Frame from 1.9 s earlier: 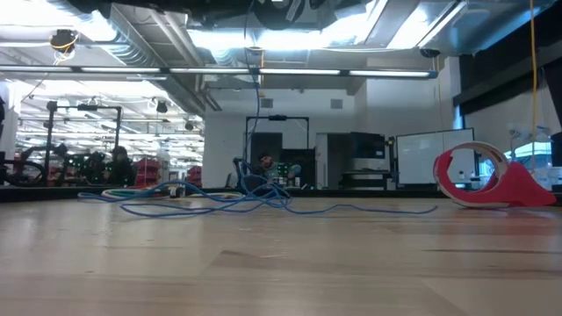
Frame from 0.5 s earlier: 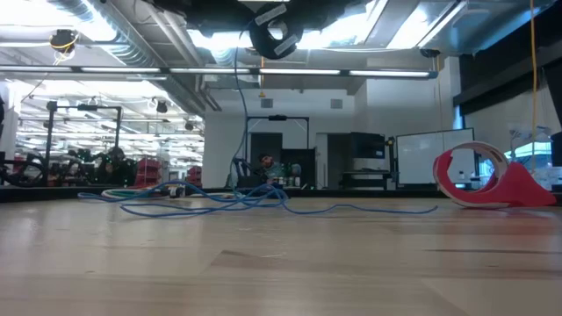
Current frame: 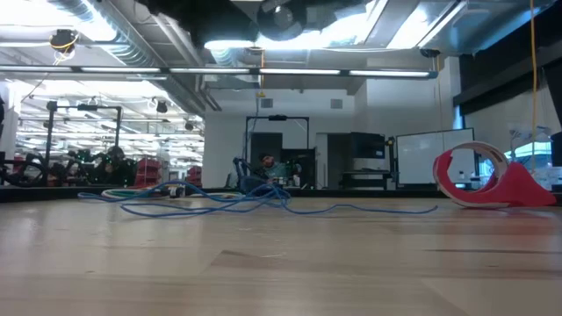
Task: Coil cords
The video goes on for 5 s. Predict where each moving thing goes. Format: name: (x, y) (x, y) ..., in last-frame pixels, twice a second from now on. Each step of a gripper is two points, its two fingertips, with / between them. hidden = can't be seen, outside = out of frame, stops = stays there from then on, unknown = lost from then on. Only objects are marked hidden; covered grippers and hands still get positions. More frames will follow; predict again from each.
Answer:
black cord spool: (282, 17) (299, 11) (270, 16) (261, 8) (261, 4) (262, 2) (262, 2) (262, 2) (263, 1) (268, 7) (267, 6)
robot's left gripper: (257, 36)/(258, 31) (234, 52)/(239, 44) (212, 28)/(216, 22) (212, 19)/(217, 10) (215, 28)/(220, 20) (215, 29)/(220, 21) (215, 29)/(220, 21) (217, 38)/(223, 30) (239, 18)/(245, 10) (248, 57)/(255, 56) (246, 73)/(254, 72)
robot's right gripper: (282, 6)/(282, 6) outside (271, 4)/(271, 5) outside outside outside outside outside outside outside outside

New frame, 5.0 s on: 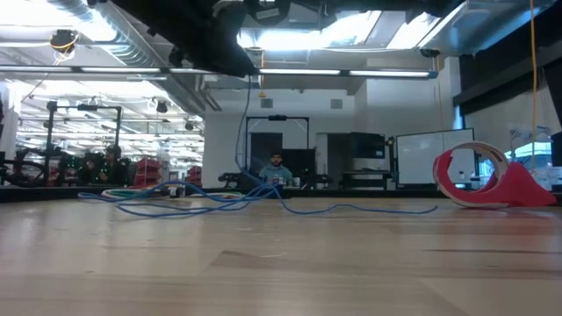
blue cord: (234, 192) (233, 192) (237, 189) (241, 186) (246, 183) (247, 179) (240, 179) (229, 180) stops
black cord spool: (267, 6) (266, 4) hidden hidden hidden (250, 22) (246, 29) (245, 27) (248, 19) stops
robot's left gripper: (246, 73)/(254, 72) (254, 90)/(254, 90) (276, 78)/(277, 78) (286, 37)/(286, 37) (286, 51)/(286, 51) (289, 29)/(290, 29) outside (230, 5)/(231, 5) (225, 18)/(227, 18) (220, 30)/(229, 27) (231, 47)/(240, 41)
robot's right gripper: outside outside outside (263, 1)/(264, 1) outside (259, 13)/(259, 13) (255, 19)/(256, 19) (254, 17)/(254, 17) (259, 5)/(259, 5) stops

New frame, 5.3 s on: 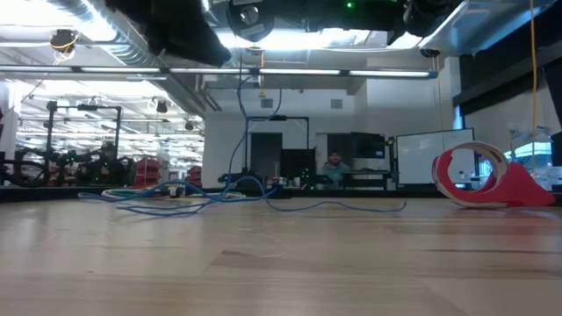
robot's left gripper: (224, 64)/(230, 59) (208, 101)/(214, 101) (197, 129)/(202, 129) (209, 117)/(215, 116) (222, 103)/(227, 98) (236, 99)/(242, 95) (236, 100)/(242, 97) (235, 107)/(239, 102) (235, 114)/(242, 108) (240, 111)/(245, 104) (245, 102)/(250, 95)

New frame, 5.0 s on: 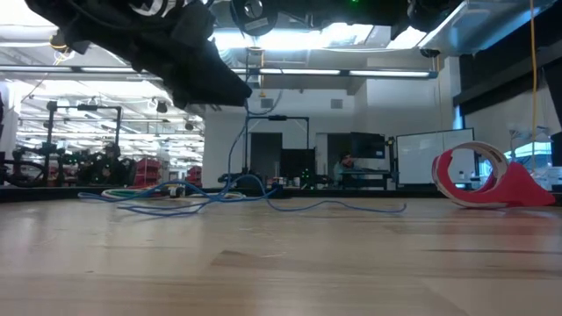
blue cord: (233, 179) (233, 179) (234, 180) (235, 186) (234, 197) (231, 200) (228, 201) stops
black cord spool: (255, 12) (255, 12) (255, 13) (259, 37) (262, 93) (241, 140) (203, 166) (181, 179) (173, 180) stops
robot's left gripper: (245, 102)/(250, 95) (245, 101)/(245, 101) (231, 81)/(232, 80) (229, 98)/(232, 92) (232, 53)/(234, 45) (238, 94)/(242, 93) (201, 115)/(203, 114) (185, 147)/(186, 147) (182, 160)/(184, 161) (179, 163)/(181, 165) (176, 164)/(178, 167)
robot's right gripper: outside outside (262, 1)/(262, 1) (262, 9)/(262, 10) (268, 81)/(268, 81) (250, 133)/(250, 133) (206, 155)/(207, 155) (190, 165)/(190, 165) (184, 168)/(185, 169) (185, 170)/(186, 171) (189, 165)/(196, 169)

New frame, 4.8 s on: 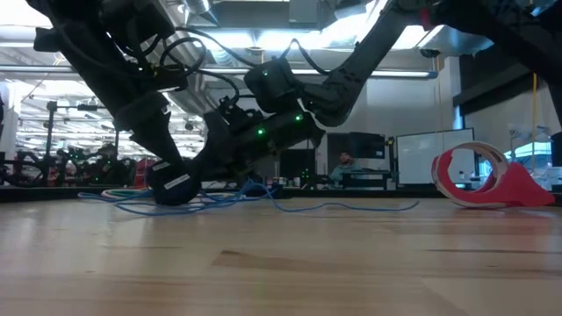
blue cord: (226, 201) (226, 200) (226, 200) (226, 200) (226, 201) (227, 202) (230, 203) (233, 201) (238, 203) (242, 202) (243, 202)
black cord spool: (173, 181) (174, 182) (174, 182) (174, 182) (176, 184) (179, 186) (184, 193) (190, 194) (198, 194) stops
robot's left gripper: (179, 162)/(181, 165) (173, 165)/(175, 168) (172, 166)/(174, 169) (172, 167)/(174, 169) (172, 167)/(174, 169) (171, 167)/(174, 169) (172, 168)/(176, 169) (190, 158)/(194, 158) (188, 182)/(193, 184) (188, 179)/(192, 182) (221, 145)/(223, 145)
robot's right gripper: (184, 170)/(190, 175) (203, 157)/(209, 159) (265, 169)/(268, 166) (250, 187)/(254, 188) (244, 178)/(246, 178) (269, 188)/(269, 188) (277, 194)/(277, 194) (276, 179)/(276, 180) (296, 195)/(295, 196) (324, 172)/(322, 174) (358, 165)/(354, 164)

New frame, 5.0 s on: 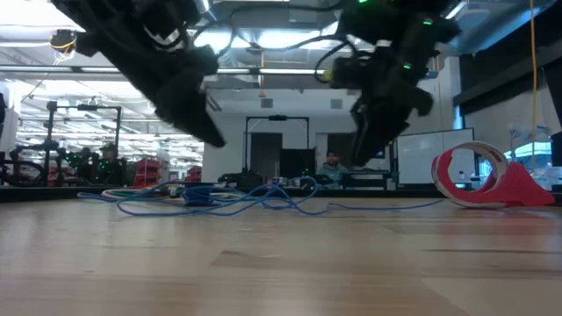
blue cord: (243, 202) (243, 202) (243, 202) (243, 201) (244, 200) (247, 196) (250, 193) stops
robot's left gripper: (221, 145)/(223, 145) (275, 122)/(276, 117) (271, 140)/(271, 136) (268, 168)/(269, 166) (279, 167)/(280, 166) (289, 182)/(289, 186) (296, 151)/(296, 151) stops
robot's right gripper: (358, 165)/(354, 164) (344, 175)/(339, 171) (327, 185)/(322, 178) (289, 150)/(285, 140) (305, 154)/(302, 145) (310, 160)/(307, 151) (324, 150)/(322, 142) (316, 144)/(307, 144) (329, 174)/(322, 171) (329, 163)/(318, 163) (307, 149)/(301, 147)

